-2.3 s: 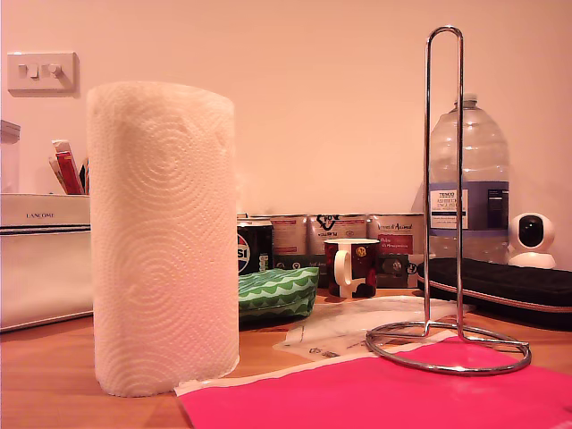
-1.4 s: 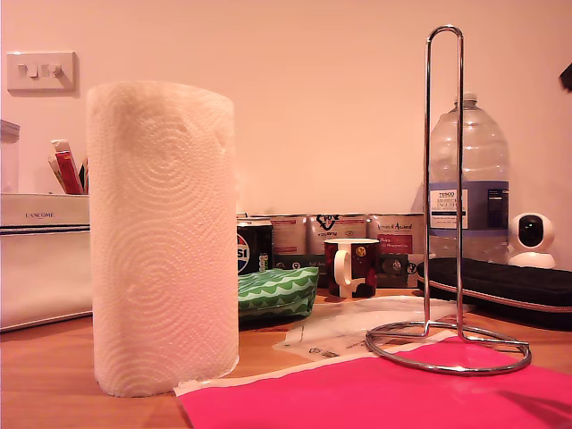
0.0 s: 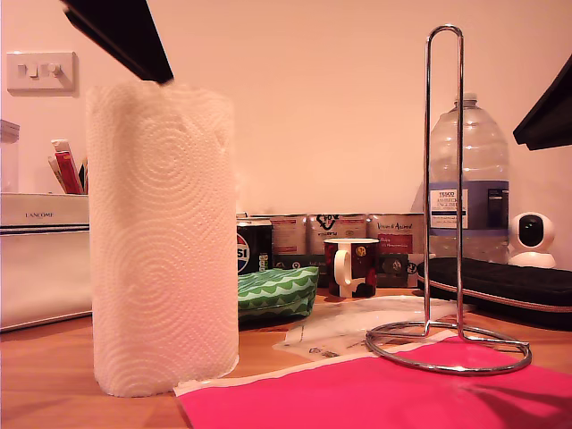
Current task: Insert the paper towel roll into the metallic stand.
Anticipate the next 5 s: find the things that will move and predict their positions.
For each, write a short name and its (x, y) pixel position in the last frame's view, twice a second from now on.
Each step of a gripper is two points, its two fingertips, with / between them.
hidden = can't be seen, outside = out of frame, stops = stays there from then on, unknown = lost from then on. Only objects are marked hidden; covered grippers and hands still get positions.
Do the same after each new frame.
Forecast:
white paper towel roll: (164, 238) (162, 237) (157, 236) (155, 236) (155, 236) (155, 236) (155, 236) (155, 236) (157, 228) (166, 194) (174, 139)
chrome wire towel stand: (446, 214) (446, 214) (446, 214) (446, 214) (446, 214) (446, 214) (446, 214) (442, 213) (437, 211) (436, 197) (427, 172)
left gripper: (166, 82)/(152, 84) (168, 111)/(156, 105) (160, 119)/(157, 112) (156, 124)/(158, 116) (156, 124)/(158, 116) (156, 124)/(158, 116) (156, 124)/(158, 116) (156, 124)/(158, 116) (156, 118)/(159, 110) (161, 90)/(163, 83) (167, 53)/(170, 46)
right gripper: (516, 137)/(529, 147) (503, 141)/(519, 151) (475, 155)/(494, 163) (467, 192)/(490, 197) (475, 249)/(500, 251) (459, 278)/(484, 276) (444, 293)/(468, 289) (437, 293)/(452, 290) (433, 291)/(440, 290) (433, 280)/(437, 278) (432, 256)/(437, 255)

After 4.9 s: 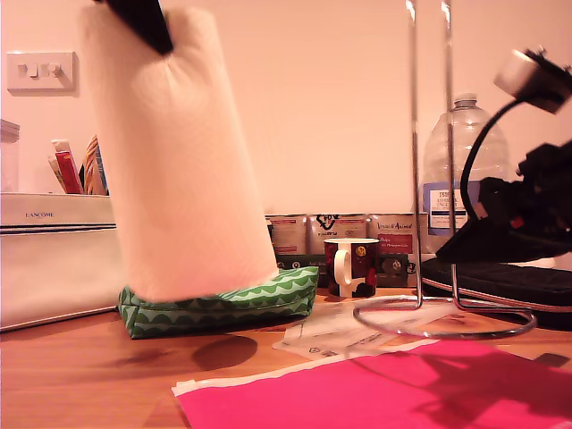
white paper towel roll: (175, 152) (167, 87) (154, 38) (168, 19) (188, 10) (201, 8) (198, 11) (198, 21) (198, 32) (198, 32) (201, 36)
chrome wire towel stand: (436, 170) (394, 183) (384, 200) (396, 194) (397, 188) (391, 184) (385, 183) (356, 173) (327, 163) (331, 169) (317, 158)
right gripper: (437, 256)/(442, 256) (418, 257)/(423, 257) (418, 271)/(424, 270) (430, 275)/(435, 274) (435, 273)/(440, 272) (430, 268)/(436, 268) (420, 271)/(425, 270) (390, 247)/(395, 247) (359, 223)/(365, 223) (363, 228)/(368, 229) (352, 216)/(357, 217)

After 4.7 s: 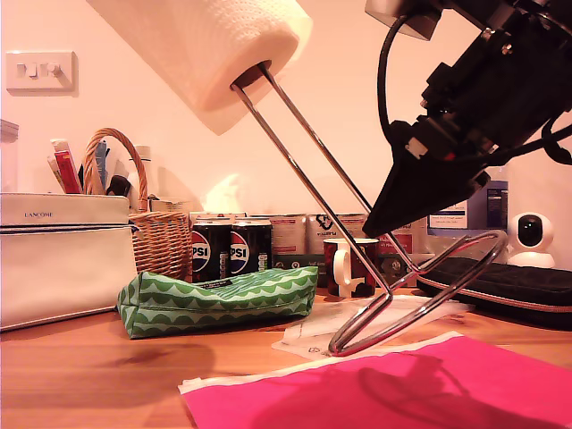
white paper towel roll: (198, 32) (202, 39) (194, 46) (189, 55) (197, 72) (202, 82) (203, 82) (210, 85) (227, 97) (245, 109) (250, 115)
chrome wire towel stand: (333, 173) (307, 148) (267, 145) (235, 149) (233, 177) (231, 194) (231, 192) (237, 190) (247, 193) (258, 195) (259, 198)
pink plastic zip bag: (398, 394) (398, 394) (398, 394) (398, 394) (398, 394) (398, 394) (406, 393) (423, 393) (433, 393) (444, 394) (448, 394)
right gripper: (366, 232)/(371, 233) (343, 205)/(349, 206) (301, 209)/(306, 210) (266, 219)/(271, 220) (260, 257)/(265, 256) (258, 282)/(265, 279) (274, 278)/(286, 271) (316, 236)/(330, 233) (371, 169)/(383, 171) (426, 102)/(436, 108) (448, 75)/(457, 83)

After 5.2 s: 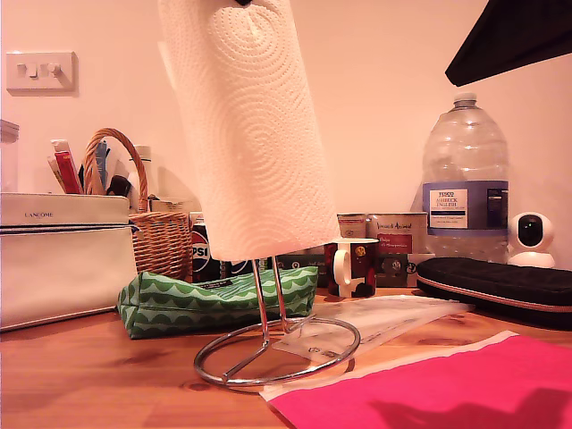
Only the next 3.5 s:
white paper towel roll: (248, 115) (270, 104) (272, 177) (269, 229) stops
chrome wire towel stand: (257, 198) (265, 206) (265, 210) stops
pink plastic zip bag: (448, 393) (464, 388) stops
right gripper: (448, 75)/(457, 83) (448, 75)/(457, 83) (448, 75)/(457, 83) (447, 58)/(455, 66) (457, 32)/(464, 40) (507, 30)/(512, 38) (539, 5)/(545, 11) (553, 21)/(560, 31)

